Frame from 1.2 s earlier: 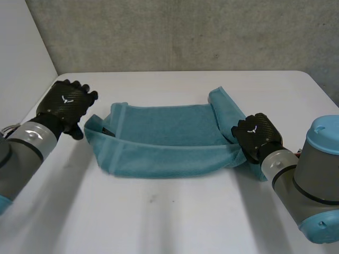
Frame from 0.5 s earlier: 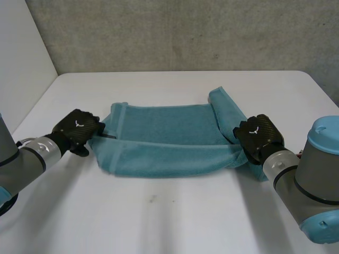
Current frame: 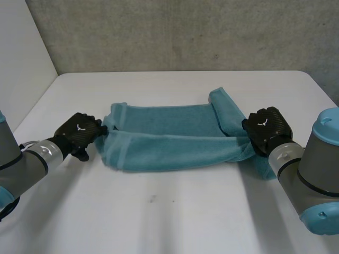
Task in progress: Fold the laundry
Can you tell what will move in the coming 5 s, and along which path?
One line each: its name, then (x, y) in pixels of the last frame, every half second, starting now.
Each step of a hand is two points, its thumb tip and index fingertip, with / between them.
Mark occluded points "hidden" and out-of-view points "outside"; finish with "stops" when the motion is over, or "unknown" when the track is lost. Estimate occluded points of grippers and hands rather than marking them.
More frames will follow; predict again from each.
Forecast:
teal towel: (179, 138) (180, 138) (181, 138) (183, 138) (183, 142) (184, 147) (183, 103) (181, 67) (183, 119) (184, 127) (185, 133)
left robot hand: (86, 159)/(106, 132) (94, 155)/(113, 132) (102, 151)/(120, 133) (110, 147)/(128, 133) (100, 161)/(117, 141) (89, 176)/(107, 149) (91, 171)/(106, 146) outside (80, 130)/(86, 115) (68, 131)/(73, 115) (59, 131)/(63, 115)
right robot hand: (255, 146)/(245, 129) (255, 146)/(245, 129) (255, 146)/(246, 129) (255, 146)/(246, 129) (257, 154)/(247, 138) (258, 162)/(249, 147) (258, 165)/(249, 150) outside (262, 145)/(253, 124) (278, 164)/(268, 140) (290, 179)/(279, 153)

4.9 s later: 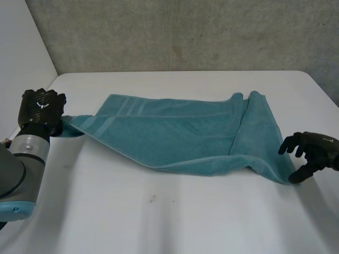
teal towel: (185, 133) (185, 133) (185, 133) (185, 138) (185, 145) (185, 146) (185, 141) (185, 138) (185, 138) (207, 140) (223, 139)
left robot hand: (59, 131)/(63, 115) (59, 132)/(63, 115) (60, 133)/(64, 116) (63, 132)/(68, 115) (68, 130)/(75, 114) (76, 123)/(84, 103) (87, 110)/(95, 79) (93, 113)/(100, 71) (91, 138)/(96, 90) (91, 143)/(95, 94) (87, 143)/(91, 93)
right robot hand: (291, 180)/(280, 153) (284, 175)/(275, 154) (276, 169)/(270, 156) (278, 160)/(270, 147) (286, 149)/(275, 132) (287, 133)/(275, 109) (279, 110)/(270, 77) (281, 112)/(274, 76) (299, 149)/(289, 121) outside (278, 85)/(270, 69)

